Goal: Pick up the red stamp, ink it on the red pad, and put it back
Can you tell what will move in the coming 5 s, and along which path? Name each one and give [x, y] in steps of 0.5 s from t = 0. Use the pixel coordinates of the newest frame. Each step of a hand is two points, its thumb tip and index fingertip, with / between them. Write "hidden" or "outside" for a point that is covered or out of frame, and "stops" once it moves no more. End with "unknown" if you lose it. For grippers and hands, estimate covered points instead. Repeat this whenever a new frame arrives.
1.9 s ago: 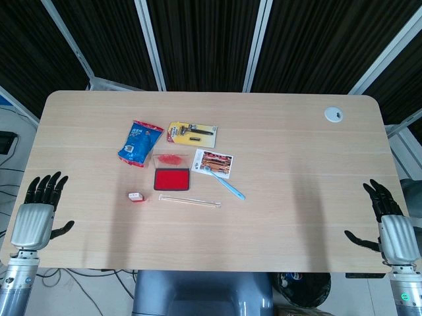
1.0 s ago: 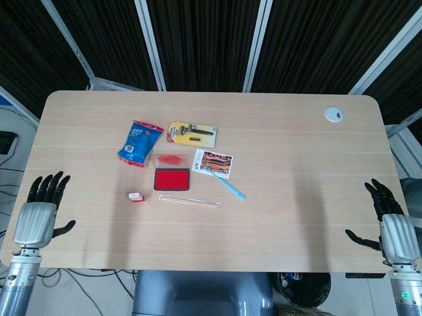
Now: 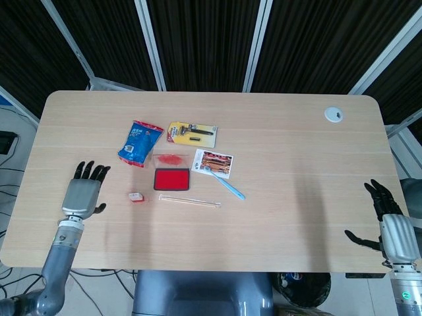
left hand: [104, 205]/[109, 167] [122, 204]/[128, 175] [134, 202]/[139, 181] [135, 201]/[140, 184] [136, 201]/[140, 187] [136, 201]/[140, 189] [139, 200]/[144, 188] [150, 190]/[156, 179] [160, 184]/[166, 172] [166, 183]/[171, 172] [168, 183]/[173, 173]

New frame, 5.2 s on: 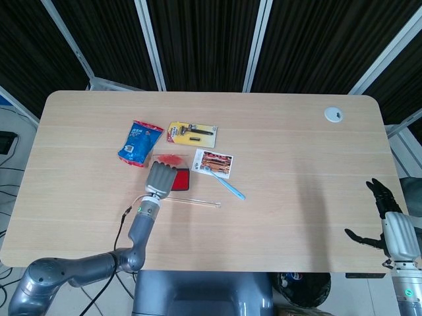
left hand: [169, 184]/[174, 174] [169, 184]/[174, 174] [168, 184]/[173, 174] [168, 185]/[173, 176] [168, 186]/[173, 176] [167, 186]/[172, 177] [165, 186]/[170, 176] [155, 186]/[160, 175] [136, 196]/[142, 184] [136, 198]/[142, 187] [138, 200]/[144, 189]

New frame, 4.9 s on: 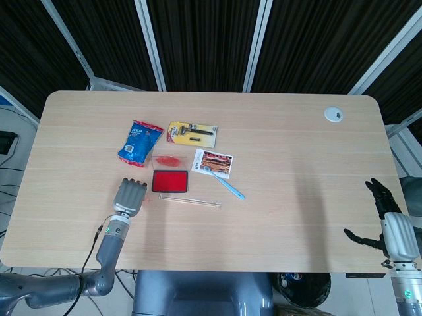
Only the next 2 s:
left hand: [138, 200]/[144, 189] [138, 200]/[144, 189] [138, 200]/[144, 189] [138, 200]/[145, 186] [135, 199]/[144, 176]

